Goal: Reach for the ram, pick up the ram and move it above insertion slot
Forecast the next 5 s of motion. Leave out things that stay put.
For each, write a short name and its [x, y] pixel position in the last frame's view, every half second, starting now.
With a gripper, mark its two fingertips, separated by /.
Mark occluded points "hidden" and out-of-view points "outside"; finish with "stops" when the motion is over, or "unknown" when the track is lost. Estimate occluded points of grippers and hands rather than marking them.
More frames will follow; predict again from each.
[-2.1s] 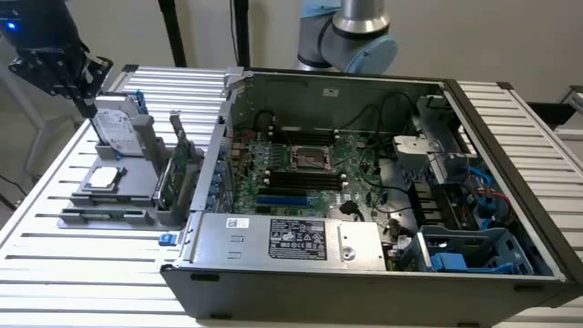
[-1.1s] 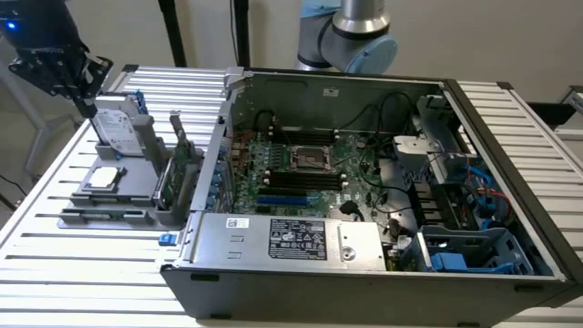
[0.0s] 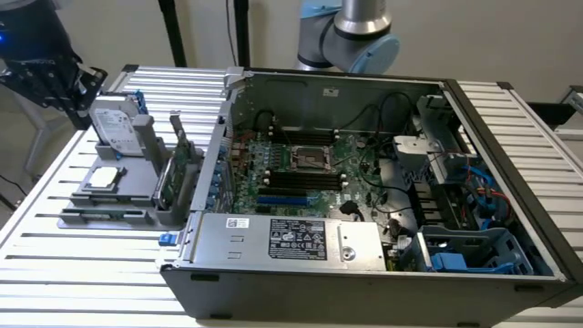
gripper: [87, 125]/[87, 125] [85, 131]/[85, 131] [83, 138]/[82, 138] [80, 146]/[80, 146] stops

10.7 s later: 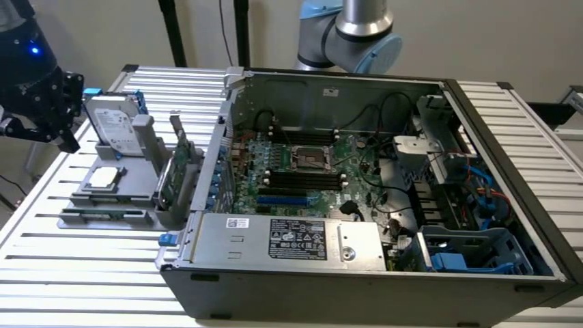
gripper: [73, 151]/[72, 151] [72, 151]/[72, 151] [72, 151]/[72, 152] [72, 152]/[72, 152] [74, 152]/[74, 152] [74, 152]/[74, 153] [76, 148]/[71, 159] [78, 149]/[70, 166] [82, 153]/[71, 173] [83, 160]/[72, 180] [84, 166]/[73, 187]

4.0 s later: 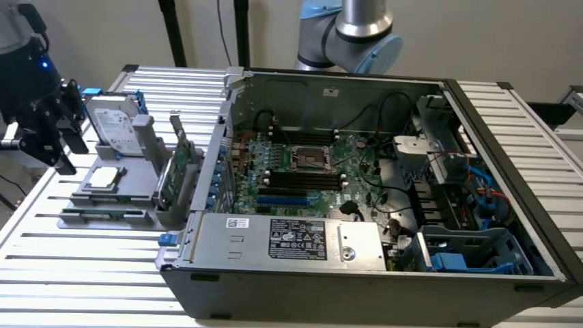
gripper: [82, 153]/[71, 173] [83, 160]/[72, 180] [84, 166]/[73, 187] [86, 172]/[75, 193] [88, 177]/[77, 198] [90, 181]/[80, 202] [93, 185]/[83, 205] [95, 189]/[85, 209] [97, 192]/[88, 212] [100, 195]/[91, 216] [103, 199]/[94, 219]

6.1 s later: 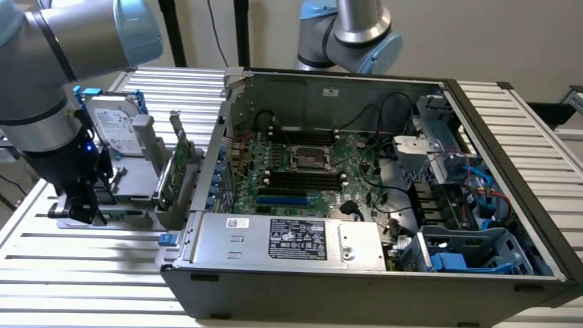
gripper: [109, 206]/[101, 226] [113, 209]/[105, 228] [114, 209]/[106, 229] [114, 207]/[106, 227] [113, 208]/[106, 226] [112, 213]/[109, 221] [112, 214]/[110, 219] stops

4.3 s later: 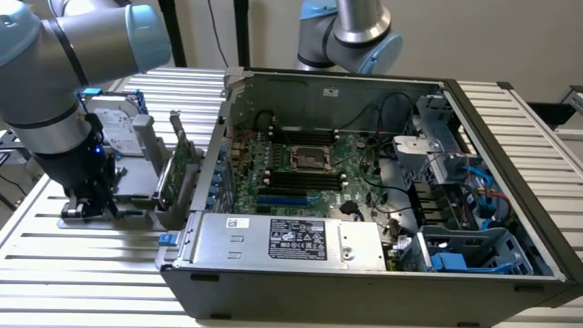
green RAM stick: [105, 215] [104, 214] [102, 211] [98, 205] [93, 198] [90, 190] [89, 180] [97, 171] [107, 160] [117, 149] [127, 137]
gripper: [111, 216]/[111, 217] [111, 215]/[110, 216] [109, 212]/[108, 214] [106, 208]/[105, 209] [102, 201]/[101, 202] [98, 192]/[97, 193] [97, 183]/[97, 184] [106, 173]/[105, 174] [116, 162]/[116, 164] [128, 151]/[127, 152] [140, 139]/[140, 140]

